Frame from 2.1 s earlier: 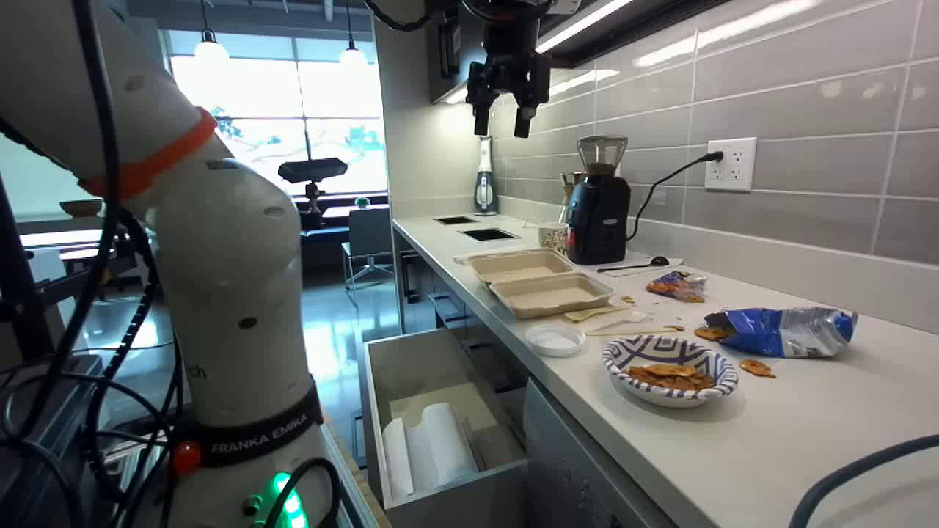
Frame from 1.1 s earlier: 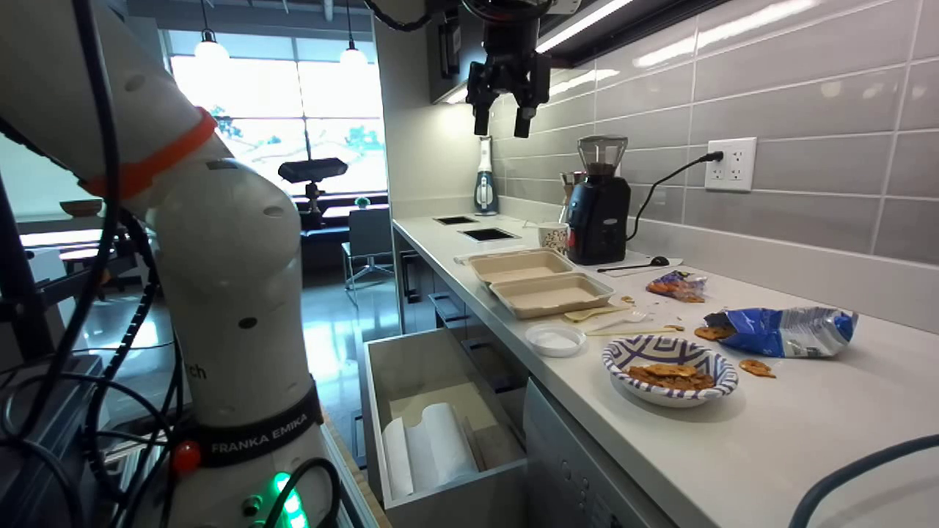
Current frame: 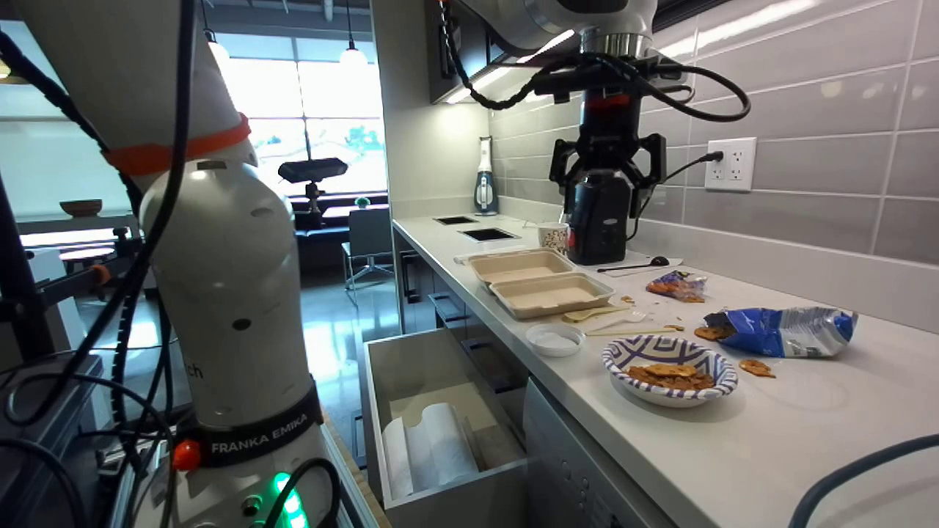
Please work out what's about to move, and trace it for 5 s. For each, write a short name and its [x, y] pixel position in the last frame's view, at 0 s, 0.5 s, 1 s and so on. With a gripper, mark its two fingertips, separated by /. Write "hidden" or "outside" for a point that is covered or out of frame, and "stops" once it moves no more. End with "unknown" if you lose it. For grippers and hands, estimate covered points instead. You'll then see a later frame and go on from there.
gripper: [634, 219]/[572, 215] [638, 219]/[575, 216] [667, 232]/[601, 233] [729, 266]/[645, 268] [725, 295]/[639, 301] [711, 308]/[627, 311] [683, 322]/[605, 324] [675, 335]/[603, 337] [684, 339]/[613, 340] [696, 343]/[624, 344] [708, 349]/[637, 353]

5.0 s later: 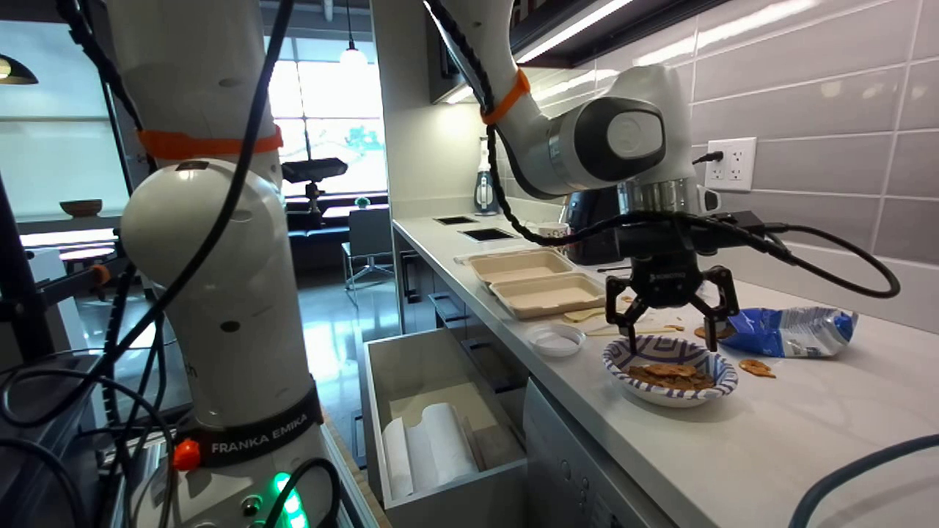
gripper: [708, 349]/[637, 353] [707, 361]/[635, 364] [704, 368]/[632, 370] [700, 371]/[630, 372] [700, 372]/[631, 373] [698, 372]/[632, 373] [700, 372]/[635, 373] stops

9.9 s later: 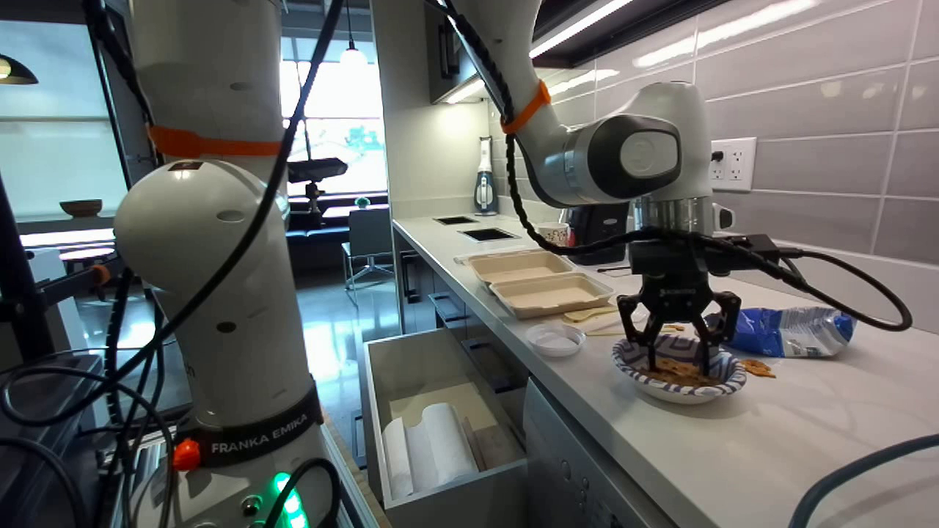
gripper: [701, 372]/[655, 372] [700, 371]/[660, 371] [700, 370]/[659, 370] [700, 370]/[660, 370] [700, 369]/[661, 369] [701, 369]/[663, 369] [702, 367]/[665, 367] [703, 364]/[666, 365] [702, 363]/[669, 364] stops

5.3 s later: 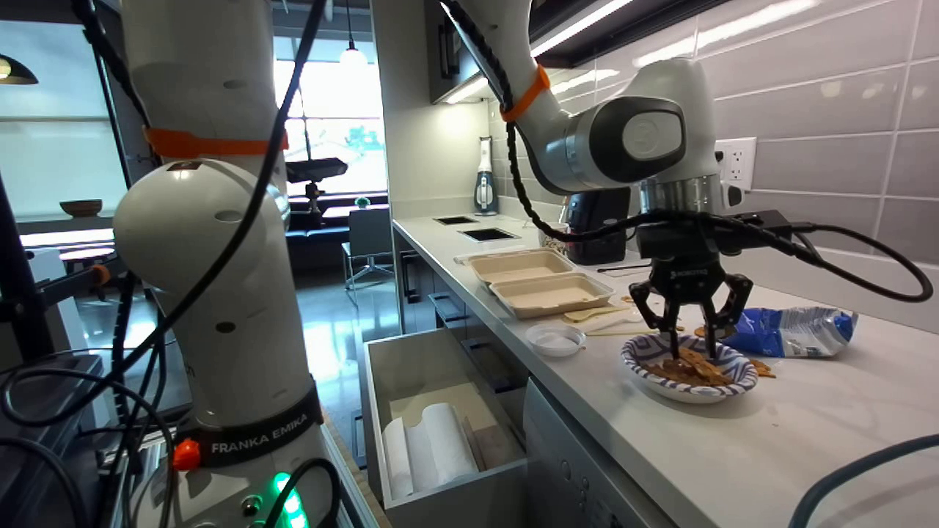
gripper: [709, 354]/[676, 356] [721, 349]/[689, 352] [727, 351]/[687, 355] [724, 365]/[682, 370] [722, 364]/[684, 370] [722, 364]/[683, 370] [721, 366]/[682, 373] [722, 367]/[683, 373] [728, 359]/[689, 366] [732, 359]/[696, 366] [742, 357]/[706, 365]

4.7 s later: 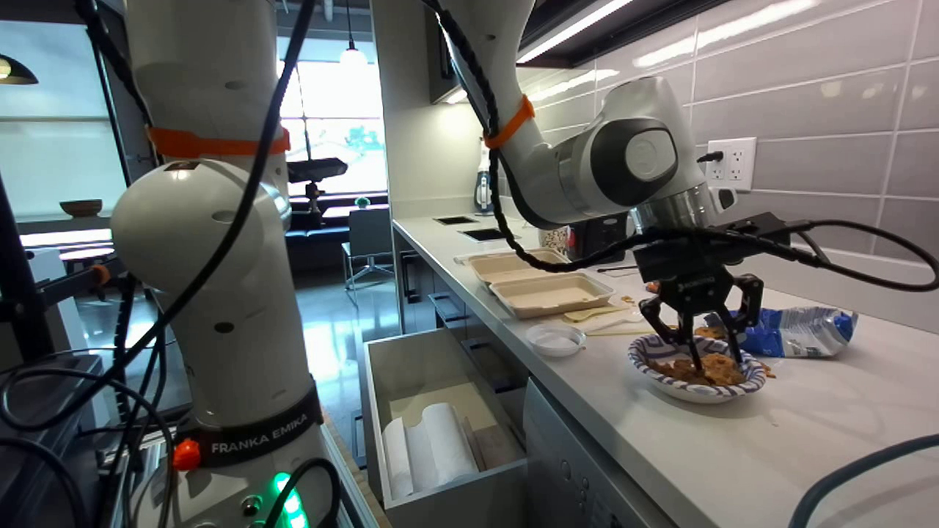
gripper: [735, 359]/[699, 366] [746, 357]/[711, 365] [752, 355]/[712, 365] [750, 357]/[693, 367] [734, 351]/[658, 348] [736, 351]/[666, 337] [733, 360]/[675, 338] [735, 373]/[684, 347] [744, 384]/[694, 355] [743, 386]/[693, 358] [734, 383]/[690, 360]

